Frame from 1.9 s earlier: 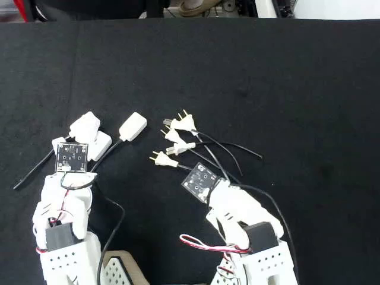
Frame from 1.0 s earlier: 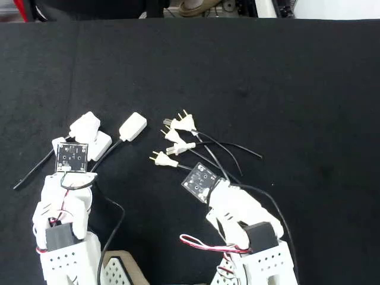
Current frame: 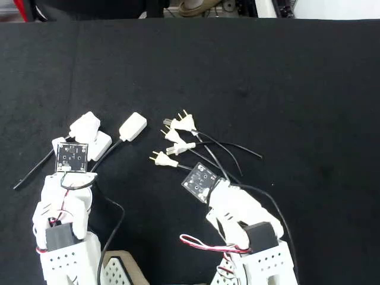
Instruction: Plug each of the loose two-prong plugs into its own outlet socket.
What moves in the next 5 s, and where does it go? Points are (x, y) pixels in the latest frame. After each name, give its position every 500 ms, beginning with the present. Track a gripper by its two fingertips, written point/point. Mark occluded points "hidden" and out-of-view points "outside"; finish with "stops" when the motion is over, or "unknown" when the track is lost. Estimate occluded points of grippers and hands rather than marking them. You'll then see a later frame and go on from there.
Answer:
right gripper: (206, 193)/(210, 190) (205, 194)/(209, 191) (206, 192)/(210, 189) (210, 177)/(215, 174) (215, 163)/(221, 160) (214, 156)/(225, 153) (197, 159)/(213, 153) (172, 165)/(187, 150) (168, 164)/(181, 147) (169, 162)/(180, 146) (174, 157)/(180, 147)

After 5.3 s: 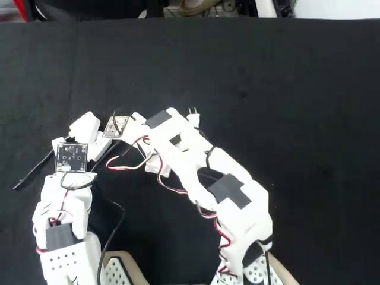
white outlet socket: (98, 146) (98, 146) (98, 146) (98, 146) (98, 146) (98, 146) (97, 146) (91, 144) (87, 143) stops
white two-prong plug: hidden hidden (160, 168) (161, 165) (164, 162) (167, 159) stops
left gripper: (72, 173)/(77, 173) (72, 173)/(77, 173) (73, 174)/(77, 174) (73, 173)/(80, 174) (73, 157)/(90, 162) (73, 142)/(99, 150) (73, 133)/(103, 142) (75, 131)/(98, 137) (75, 131)/(104, 142) (77, 128)/(107, 140) (80, 126)/(108, 136)
right gripper: (176, 154)/(180, 148) (182, 158)/(186, 152) (196, 161)/(200, 156) (197, 160)/(202, 155) (198, 157)/(203, 153) (200, 155)/(205, 151) stops

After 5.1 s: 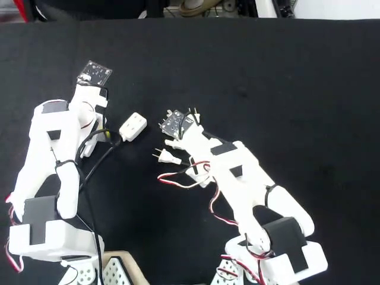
white outlet socket: hidden hidden hidden hidden (109, 191) (112, 185) (115, 178) hidden (113, 179) stops
white two-prong plug: (168, 157) (168, 157) (168, 157) (170, 156) (171, 155) (172, 155) (172, 154) (172, 149) (171, 153) stops
left gripper: (81, 125)/(108, 135) (77, 119)/(115, 129) (81, 120)/(102, 127) (92, 150)/(110, 158) (103, 180)/(118, 189) (108, 191)/(129, 210) (108, 189)/(140, 218) (103, 183)/(142, 197) (91, 178)/(131, 186) (72, 177)/(110, 181) (62, 181)/(97, 184)
right gripper: (201, 154)/(205, 150) (201, 154)/(205, 150) (201, 154)/(205, 150) (202, 153)/(206, 149) (203, 153)/(207, 149) (203, 152)/(208, 148) (204, 151)/(210, 147) (208, 149)/(216, 143) (204, 149)/(215, 141) (193, 147)/(208, 137) (191, 142)/(208, 135)

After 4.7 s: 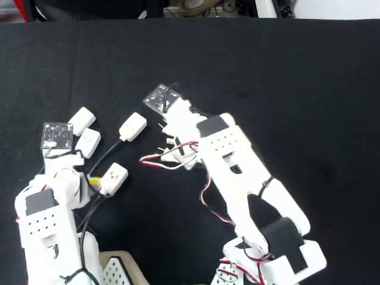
white two-prong plug: (181, 144) (181, 144) (181, 144) (179, 146) (179, 147) (178, 147) (177, 148) (175, 148) (185, 152) (198, 155) hidden
white two-prong plug: (170, 156) (170, 156) (170, 156) (170, 156) (170, 156) (170, 156) (170, 157) (169, 161) (169, 166) stops
white two-prong plug: (170, 131) (170, 131) (170, 131) (170, 131) (169, 133) (169, 134) (169, 134) (169, 134) (169, 134) (168, 135) (168, 138)
left gripper: (64, 178)/(101, 180) (62, 183)/(94, 186) stops
right gripper: (188, 146)/(203, 134) (193, 140)/(211, 135) (189, 129)/(207, 134) (185, 130)/(202, 138) (190, 124)/(205, 134) (196, 120)/(210, 131) (180, 132)/(195, 142) (182, 133)/(193, 140) (189, 133)/(195, 135) (194, 137)/(199, 134) (191, 144)/(196, 140)

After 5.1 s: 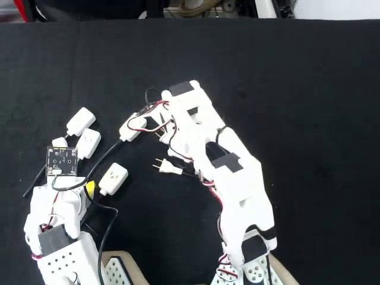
white outlet socket: (113, 179) (113, 179) (113, 179) (113, 179) (116, 179) (128, 179) stops
white two-prong plug: hidden (202, 167) (205, 168) (208, 163) hidden hidden hidden (182, 189) (182, 189) (182, 189) (173, 188)
left gripper: (64, 183)/(94, 183) (64, 183)/(94, 183) (68, 180)/(99, 183) (68, 180)/(99, 183) (71, 179)/(102, 183) (86, 170)/(120, 176) (99, 152)/(136, 158) (86, 162)/(121, 168) (72, 178)/(103, 181) stops
right gripper: (190, 145)/(195, 141) (196, 144)/(201, 140) (199, 144)/(204, 140) (199, 143)/(204, 138) (192, 146)/(198, 142) (170, 135)/(175, 131) (143, 147)/(150, 143) (166, 146)/(187, 141) (180, 158)/(204, 153) (178, 162)/(200, 162) (182, 160)/(193, 162)

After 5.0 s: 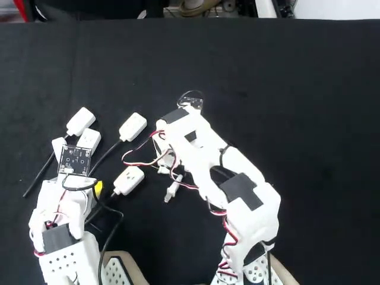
white two-prong plug: (173, 188) (196, 172) (196, 170) (196, 169) (197, 168) (199, 168) (199, 169) (198, 166) (193, 168) (186, 179) (185, 176)
white two-prong plug: hidden (173, 122) (170, 123) (168, 123) (167, 123) (166, 123) (166, 123) (164, 123) (161, 121) hidden (160, 128)
right gripper: (182, 160)/(193, 162) (197, 144)/(202, 142) (194, 145)/(199, 143) (191, 147)/(196, 143) (190, 147)/(196, 144) (192, 148)/(198, 144) (194, 147)/(199, 144) (192, 145)/(197, 141) (188, 147)/(193, 144) (182, 159)/(188, 155) (183, 154)/(189, 148)

